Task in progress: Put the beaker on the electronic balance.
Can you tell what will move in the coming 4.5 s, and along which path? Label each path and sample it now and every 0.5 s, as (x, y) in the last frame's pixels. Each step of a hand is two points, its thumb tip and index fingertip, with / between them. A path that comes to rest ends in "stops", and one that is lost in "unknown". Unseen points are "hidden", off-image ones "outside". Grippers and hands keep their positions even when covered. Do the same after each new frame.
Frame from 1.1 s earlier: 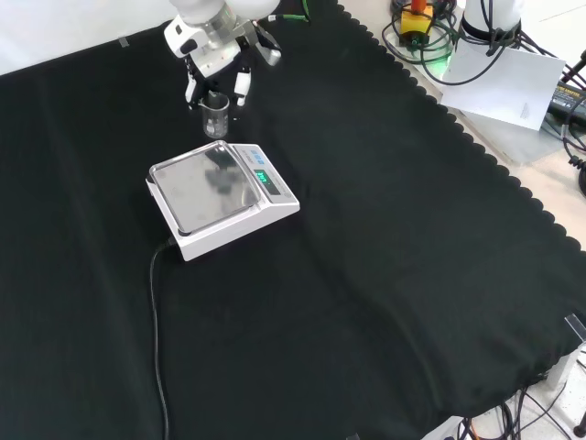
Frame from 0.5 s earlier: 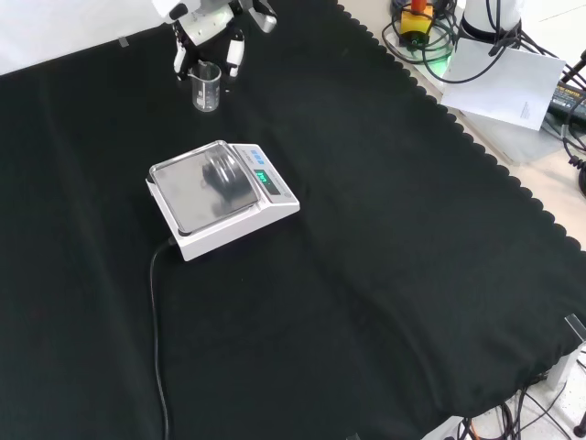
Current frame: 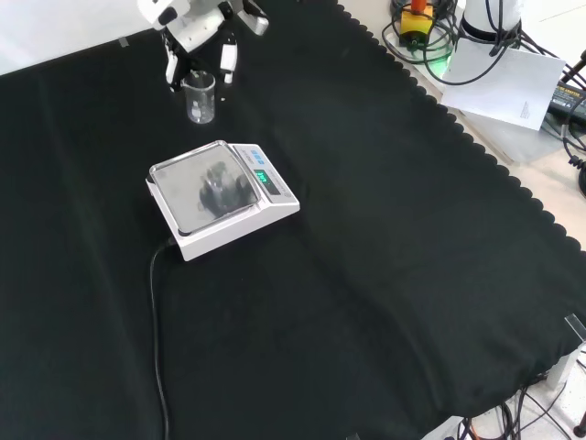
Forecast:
clear glass beaker: (200, 97) (217, 132) (215, 156) (208, 163) (205, 162) stops
five-fingered robot hand: (223, 93)/(179, 93) (239, 128)/(195, 132) (236, 149)/(194, 159) (229, 159)/(188, 168) (226, 158)/(185, 166) (225, 157)/(181, 164) (226, 153)/(170, 161) (234, 132)/(166, 138) (242, 112)/(163, 116) (249, 95)/(160, 98)

